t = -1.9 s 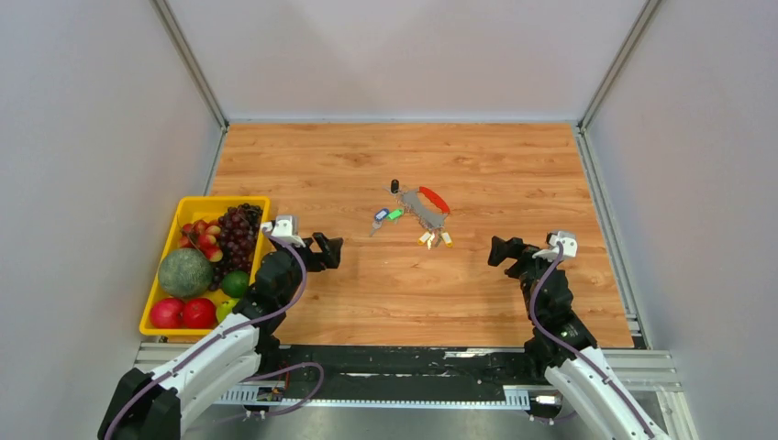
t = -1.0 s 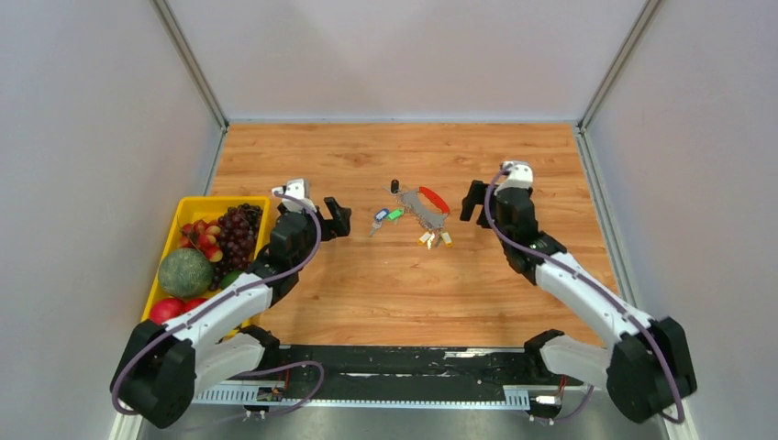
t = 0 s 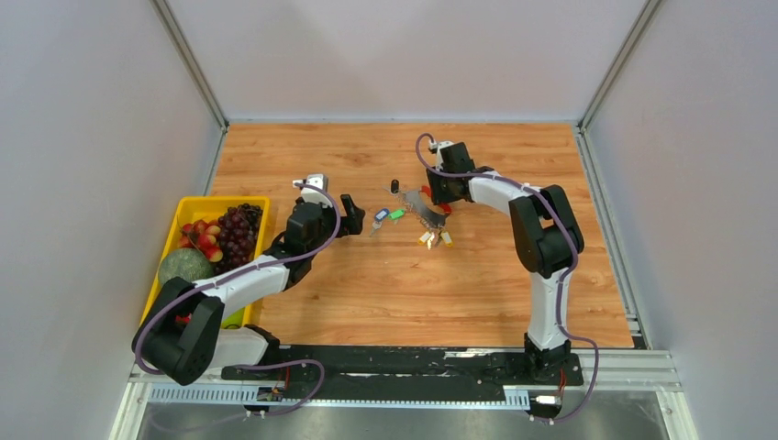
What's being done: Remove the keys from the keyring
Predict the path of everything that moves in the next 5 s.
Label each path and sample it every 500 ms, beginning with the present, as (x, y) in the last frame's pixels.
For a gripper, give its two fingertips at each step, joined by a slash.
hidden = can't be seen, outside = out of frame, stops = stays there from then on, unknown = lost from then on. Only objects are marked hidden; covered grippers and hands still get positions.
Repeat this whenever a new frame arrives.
grey keyring holder with red handle and tagged keys: (424, 210) (419, 207) (419, 210) (418, 210) (420, 211) (425, 208) (421, 191) (415, 194) (404, 201) (402, 214) (406, 238)
robot's left gripper: (333, 212)/(363, 210) (337, 212)/(366, 212) (339, 212)/(368, 211) (337, 212)/(366, 212) (336, 212)/(365, 211) (347, 211)/(374, 214) (367, 212)/(389, 223) (381, 217)/(398, 238) (378, 215)/(394, 239) (352, 207)/(378, 225) (350, 208)/(376, 229)
robot's right gripper: (434, 199)/(444, 197) (439, 208)/(455, 204) (409, 218)/(420, 212) (406, 219)/(415, 214) (414, 214)/(414, 214) (422, 209)/(422, 209) (423, 190)/(423, 190) (414, 192)/(414, 192) (403, 198)/(403, 198) (407, 212)/(407, 212) (414, 238)/(414, 238)

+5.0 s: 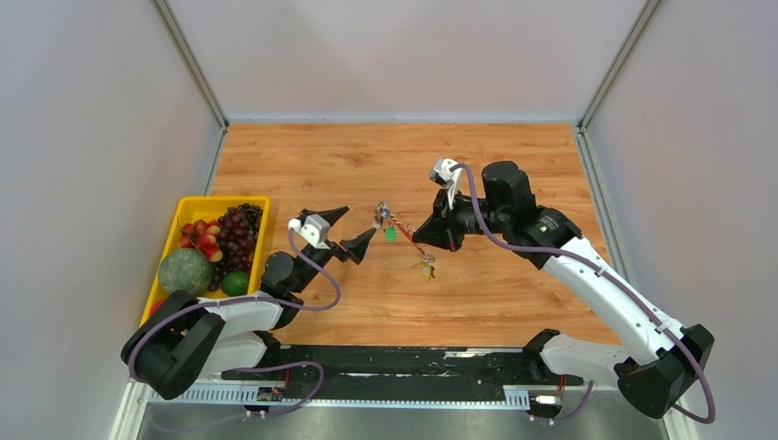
grey keyring holder with red handle and tagged keys: (406, 237) (408, 247) (408, 256) (395, 260) (390, 259) (384, 251) (369, 241) (359, 243) (376, 245) (392, 246) (388, 256)
robot's left gripper: (348, 207)/(375, 228) (366, 214)/(387, 240) (372, 218)/(387, 238) (379, 224)/(379, 224) (377, 222)/(377, 222) (387, 225)/(387, 225) (383, 200)/(383, 200) (374, 227)/(374, 227) (387, 234)/(387, 234) (389, 239)/(389, 239) (390, 244)/(390, 244)
robot's right gripper: (414, 236)/(414, 236) (415, 247)/(415, 247) (413, 258)/(414, 258) (415, 253)/(416, 249) (409, 250)/(417, 237) (401, 237)/(407, 226) (402, 228)/(408, 217) (403, 228)/(410, 218) (402, 239)/(407, 226) (399, 243)/(404, 229) (397, 247)/(399, 237)

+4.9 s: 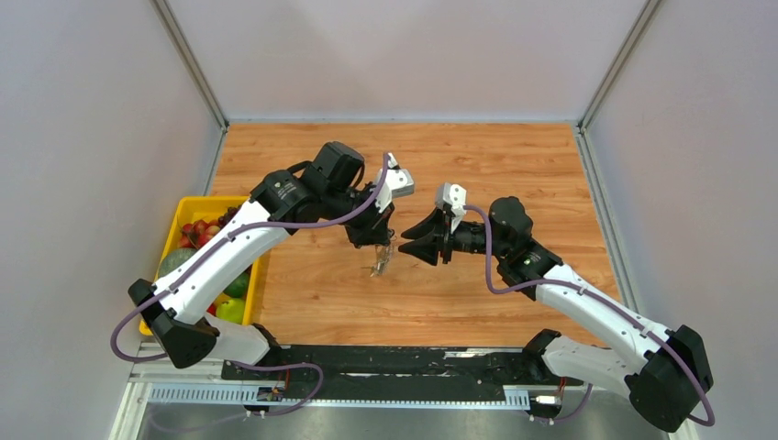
grey keyring holder with red handle and tagged keys: (383, 253) (404, 267) (399, 269) (393, 270) (391, 270) (393, 269) (394, 268) (389, 270) (393, 271) (398, 269) (383, 260)
robot's right gripper: (398, 247)/(400, 236) (395, 250)/(396, 241) (393, 248)/(393, 247) (392, 247)/(392, 247) (393, 253)/(393, 242) (391, 257)/(392, 246) (388, 259)/(389, 246) (387, 250)/(387, 250) (391, 246)/(391, 246) (397, 246)/(397, 246) (396, 254)/(398, 242)

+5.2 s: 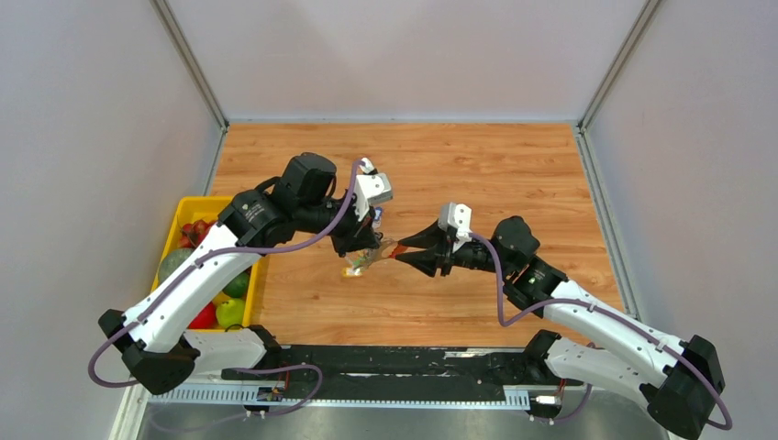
grey keyring holder with red handle and tagged keys: (372, 255) (393, 266) (393, 268) (393, 270) (395, 269) (403, 265) (395, 261) (387, 257) (389, 262) (400, 282) (397, 268)
robot's left gripper: (379, 245)/(379, 245) (383, 251)/(383, 251) (387, 255)/(387, 255) (390, 259)/(390, 259) (390, 256)/(390, 256) (390, 252)/(390, 252) (390, 251)/(390, 251) (386, 249)/(386, 249) (389, 254)/(389, 254) stops

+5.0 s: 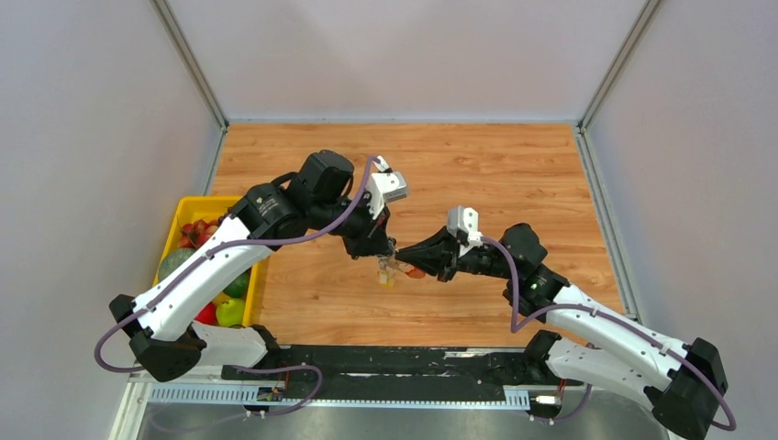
robot's left gripper: (392, 252)/(392, 252) (394, 259)/(394, 259) (389, 256)/(389, 256) (390, 259)/(390, 259) (392, 258)/(392, 258) (396, 256)/(396, 256) (400, 268)/(400, 268) (391, 255)/(391, 255) (386, 250)/(386, 250) (390, 254)/(390, 254) (393, 256)/(393, 256)

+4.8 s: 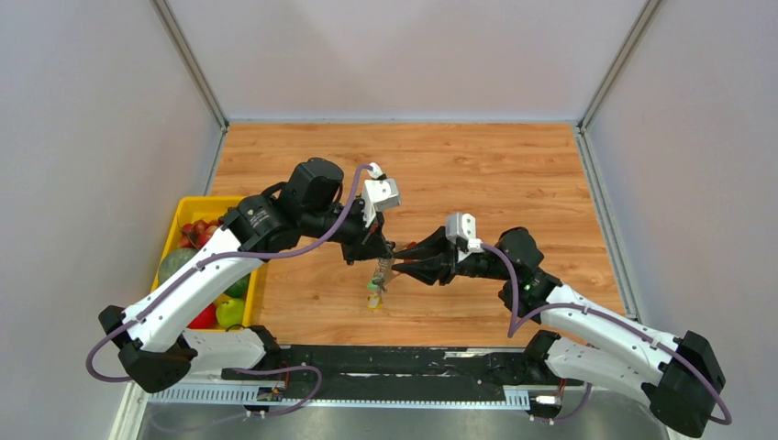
grey keyring holder with red handle and tagged keys: (385, 272) (386, 273) (387, 272) (390, 272) (390, 266) (394, 268) (395, 268) (400, 266) (403, 264) (418, 252) (437, 242)
robot's left gripper: (392, 255)/(392, 255) (393, 256)/(393, 256) (393, 257)/(393, 257) (394, 261)/(394, 261) (394, 261)/(394, 261) (394, 261)/(394, 261) (394, 261)/(394, 261) (393, 256)/(393, 256) (396, 266)/(396, 266) (383, 243)/(383, 243) (376, 216)/(376, 216)
robot's right gripper: (391, 264)/(392, 254) (394, 262)/(395, 251) (393, 262)/(395, 250) (394, 261)/(395, 248) (395, 259)/(396, 247) (396, 252)/(399, 240) (395, 251)/(396, 248) (402, 247)/(402, 247) (405, 244)/(405, 244) (432, 220)/(432, 220) (457, 208)/(457, 208)

